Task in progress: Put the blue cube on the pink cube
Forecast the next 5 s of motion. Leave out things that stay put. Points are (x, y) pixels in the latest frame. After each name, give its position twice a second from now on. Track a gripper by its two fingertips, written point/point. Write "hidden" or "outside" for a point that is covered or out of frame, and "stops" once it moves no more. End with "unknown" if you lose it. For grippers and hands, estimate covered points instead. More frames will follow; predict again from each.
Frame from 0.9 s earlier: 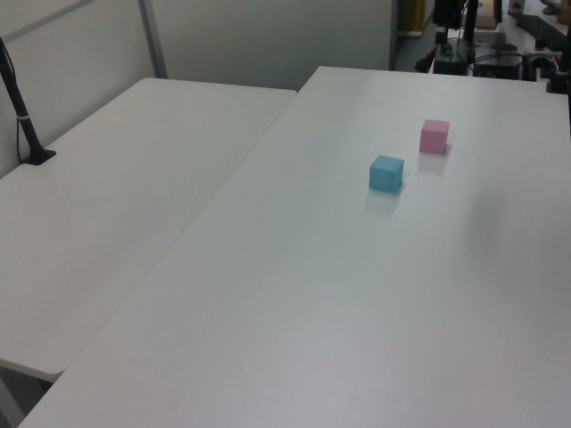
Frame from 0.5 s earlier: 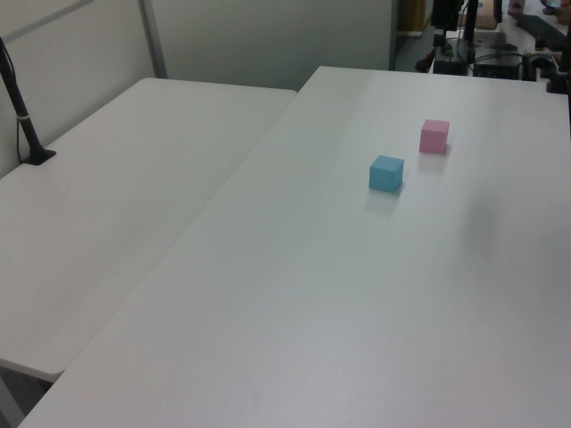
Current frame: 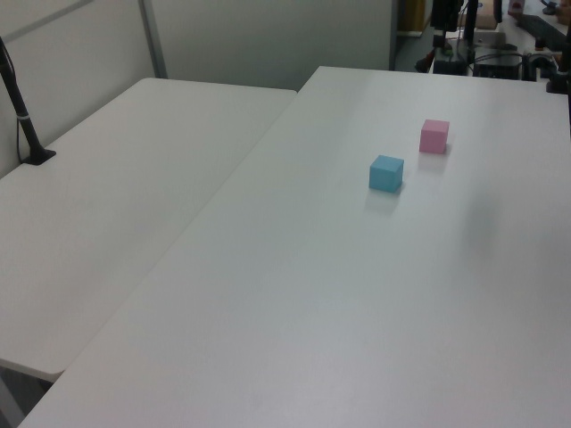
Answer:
blue cube: (386, 174) (386, 174) (386, 174) (386, 174) (386, 174) (386, 174) (386, 174) (386, 171) (400, 142) (424, 109) (432, 105)
gripper: (451, 32)/(439, 47) (451, 33)/(439, 48) (450, 35)/(438, 50) (447, 48)/(440, 64) (427, 100)/(419, 116) (407, 139)/(397, 156) (400, 157)/(388, 175) (397, 169)/(389, 183) (408, 139)/(401, 151) (441, 93)/(438, 104) (440, 103)/(436, 113)

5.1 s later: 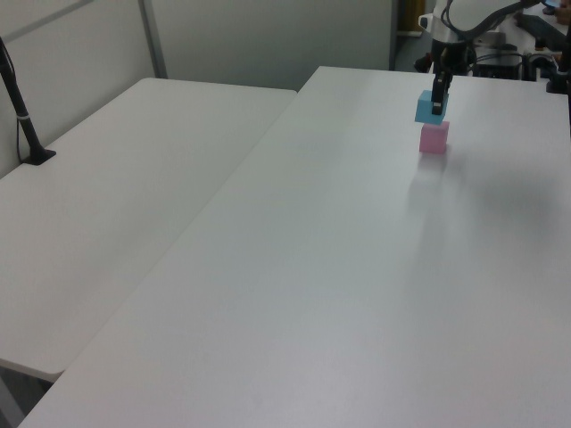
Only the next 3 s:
gripper: (442, 104)/(437, 114) (448, 102)/(442, 112) (447, 110)/(442, 120) (452, 100)/(440, 116) (472, 46)/(450, 58) (477, 8)/(455, 20) (466, 9)/(456, 22)

